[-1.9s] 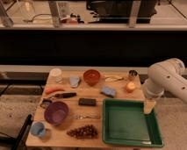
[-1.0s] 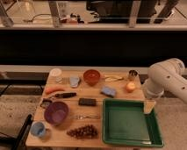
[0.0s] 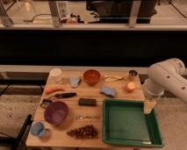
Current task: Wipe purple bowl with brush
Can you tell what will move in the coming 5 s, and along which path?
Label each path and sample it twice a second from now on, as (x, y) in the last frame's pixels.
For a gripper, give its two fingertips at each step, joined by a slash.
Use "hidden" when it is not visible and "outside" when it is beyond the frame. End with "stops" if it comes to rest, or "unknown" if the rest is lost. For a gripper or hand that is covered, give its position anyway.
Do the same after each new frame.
robot's right gripper: (146, 110)/(141, 88) (146, 110)/(141, 88) (146, 110)/(141, 88) (146, 110)/(141, 88) (146, 110)/(141, 88) (146, 110)/(141, 89) (141, 113)/(134, 91) (137, 115)/(128, 93) (133, 116)/(123, 94) (126, 118)/(115, 95) (121, 118)/(111, 96)

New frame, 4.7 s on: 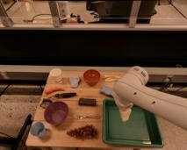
robot's right gripper: (124, 117)/(114, 95) (119, 118)/(108, 96) (114, 119)/(103, 97) (109, 119)/(97, 97) (103, 119)/(92, 97) (100, 115)/(92, 100) (96, 107)/(95, 105) (95, 105)/(94, 103) (94, 107)/(94, 106) (93, 107)/(93, 105) (93, 107)/(92, 105)

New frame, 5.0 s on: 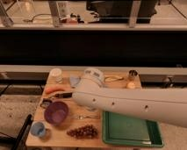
robot's right gripper: (93, 107)/(92, 105) (93, 106)/(92, 104) (92, 104)/(91, 103) (92, 104)/(92, 103) (92, 106)/(91, 104) (92, 106)/(89, 99) (90, 115)/(83, 95) (87, 112)/(80, 91) (85, 105)/(78, 85) (77, 103)/(69, 84) (73, 99)/(66, 81)

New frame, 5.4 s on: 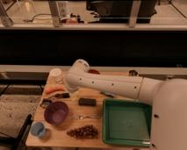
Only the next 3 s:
robot's right gripper: (72, 98)/(63, 81) (68, 98)/(59, 81) (64, 97)/(57, 83) (68, 98)/(59, 82) (59, 98)/(49, 84) (58, 98)/(48, 84) (61, 99)/(52, 85)

